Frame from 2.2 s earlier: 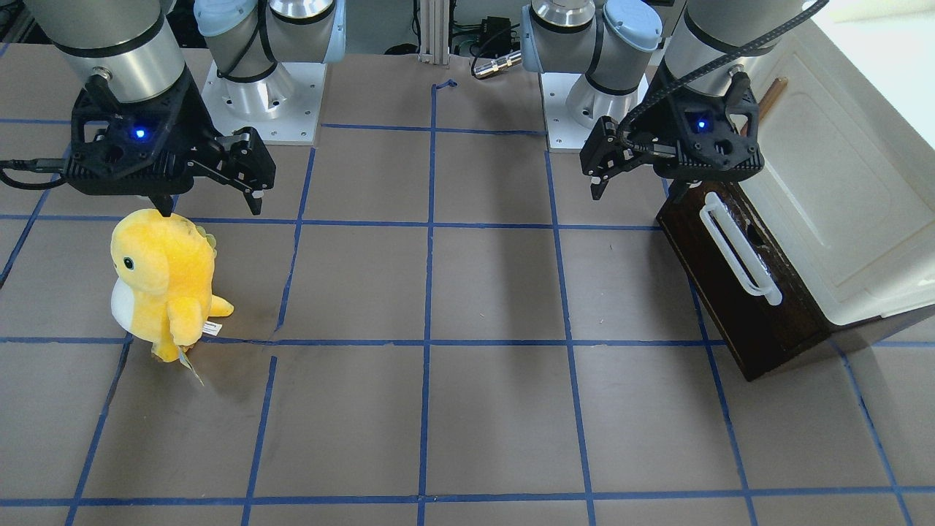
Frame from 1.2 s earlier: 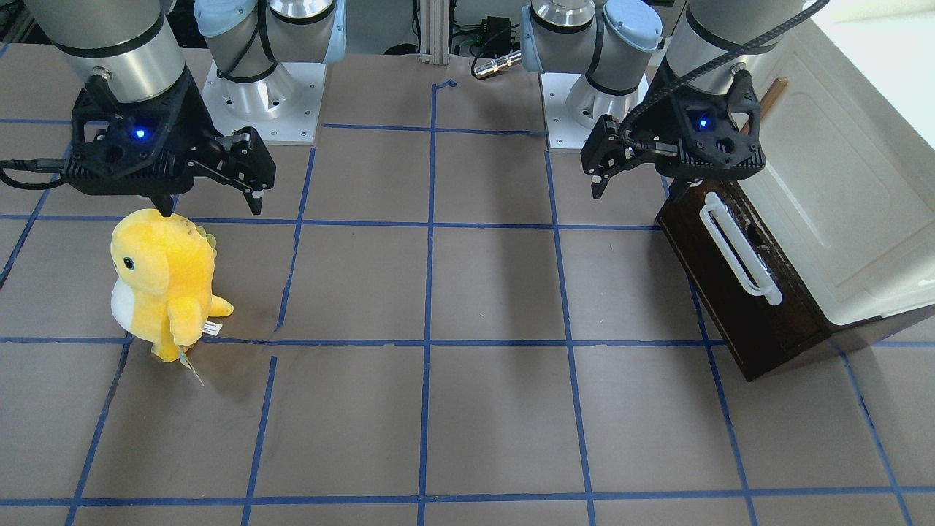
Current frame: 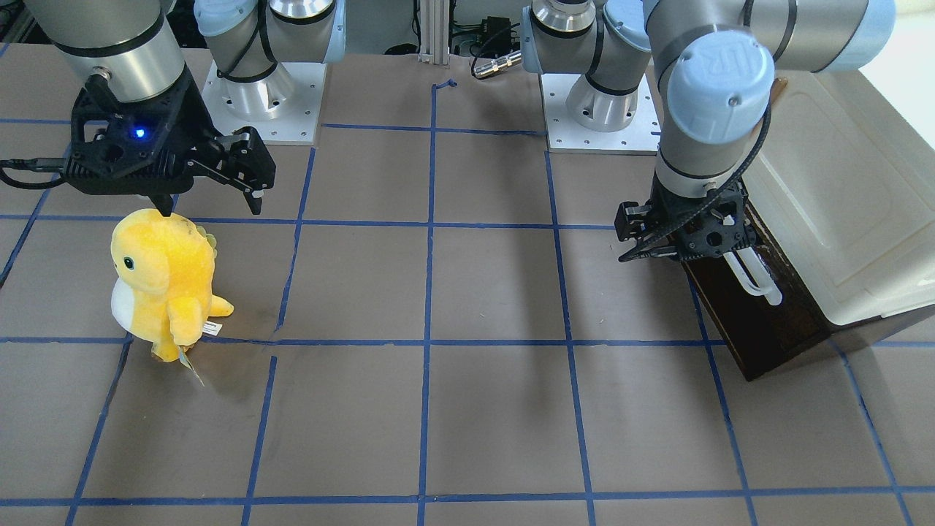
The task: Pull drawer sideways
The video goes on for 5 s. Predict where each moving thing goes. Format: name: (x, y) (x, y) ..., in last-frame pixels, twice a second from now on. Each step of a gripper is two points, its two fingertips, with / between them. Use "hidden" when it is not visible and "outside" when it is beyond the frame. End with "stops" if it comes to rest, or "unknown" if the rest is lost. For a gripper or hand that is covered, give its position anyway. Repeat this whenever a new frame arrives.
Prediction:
robot's left gripper: (701, 227)/(638, 241) (709, 240)/(649, 257) (733, 249)/(674, 266) (745, 256)/(687, 274) (743, 265)/(694, 280) (748, 265)/(701, 280) (751, 262)/(706, 280) (745, 261)/(707, 277) (739, 257)/(709, 270) (739, 256)/(710, 268) (739, 254)/(717, 264)

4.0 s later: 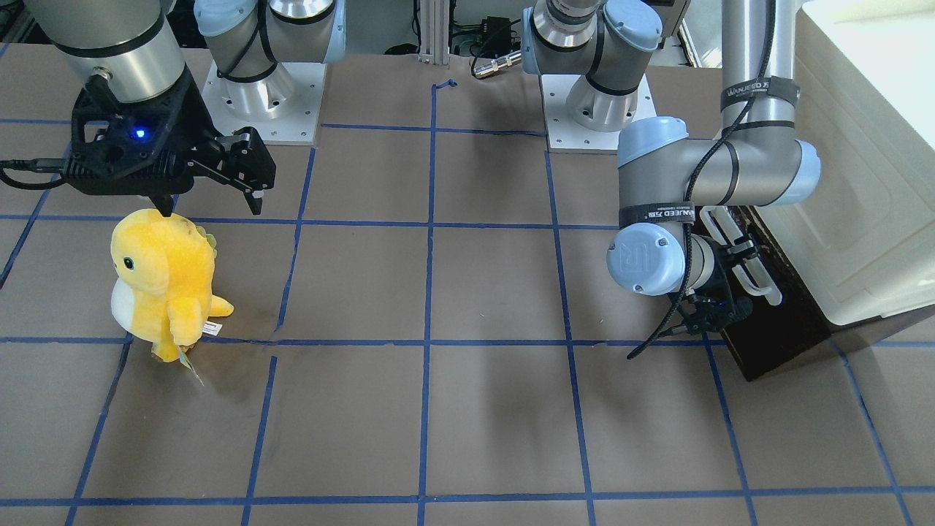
robot's left gripper: (739, 257)/(709, 270) (738, 256)/(710, 268) (739, 254)/(717, 264) (735, 255)/(725, 260) (738, 252)/(728, 257) (739, 252)/(728, 256) (740, 253)/(729, 258) (738, 255)/(728, 259) (735, 256)/(725, 261) (730, 257)/(720, 261) (725, 257)/(715, 261)

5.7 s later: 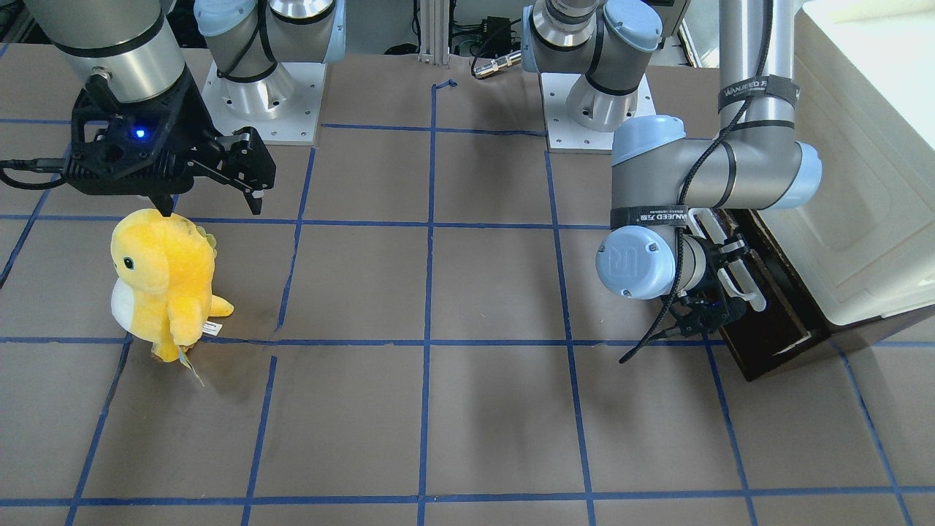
robot's left gripper: (722, 259)/(712, 264) (720, 261)/(710, 266) (713, 264)/(703, 269) (707, 268)/(697, 272) stops

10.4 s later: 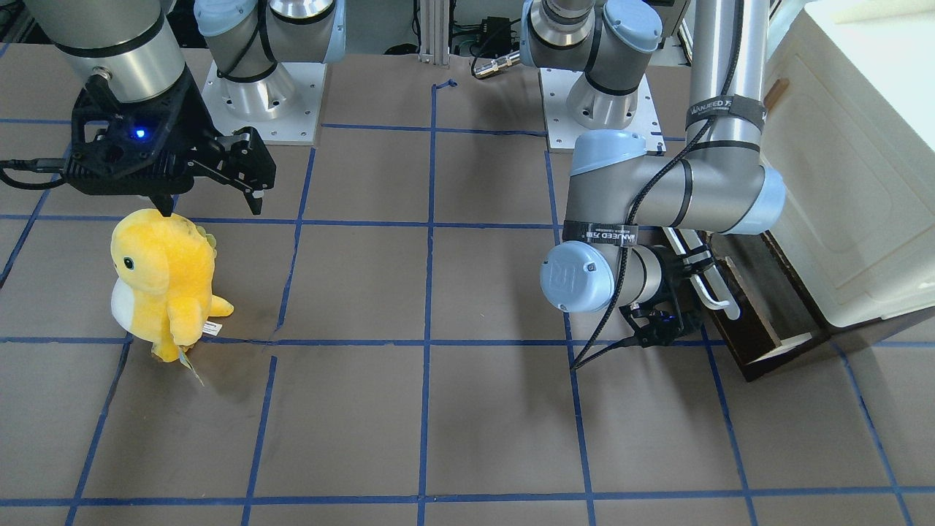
dark brown drawer with white handle: (748, 267) (745, 267) (741, 267) (738, 267) (733, 267) (734, 268) (733, 269) (731, 269) stops
robot's left gripper: (698, 267)/(688, 271) (696, 265)/(687, 269) (690, 264)/(680, 268) (685, 264)/(676, 268) (679, 265)/(670, 269) (680, 266)/(671, 270) (683, 267)/(674, 271) (679, 268)/(670, 272) (673, 271)/(664, 275) (668, 272)/(659, 276) (665, 274)/(655, 278)

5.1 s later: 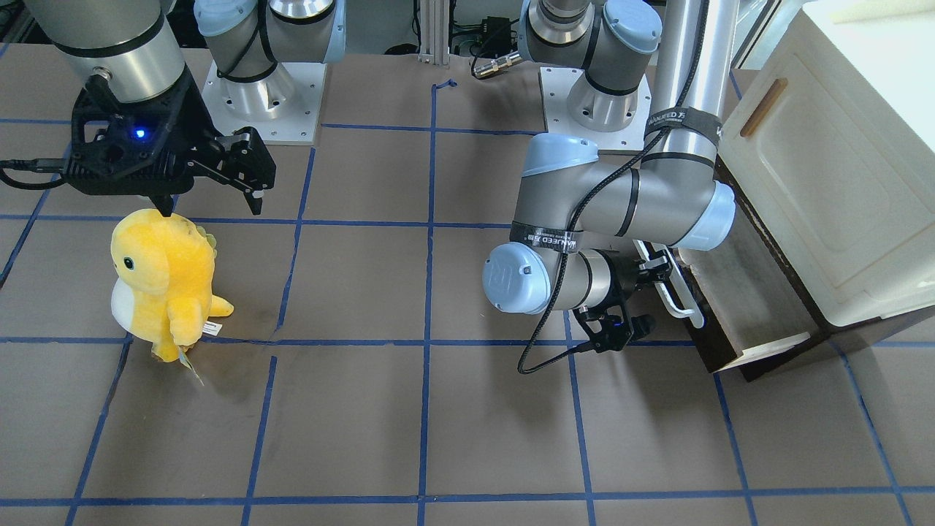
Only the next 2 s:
robot's left gripper: (665, 274)/(656, 278) (672, 272)/(651, 281) (686, 264)/(630, 285) (664, 244)/(596, 267) (643, 220)/(566, 230)

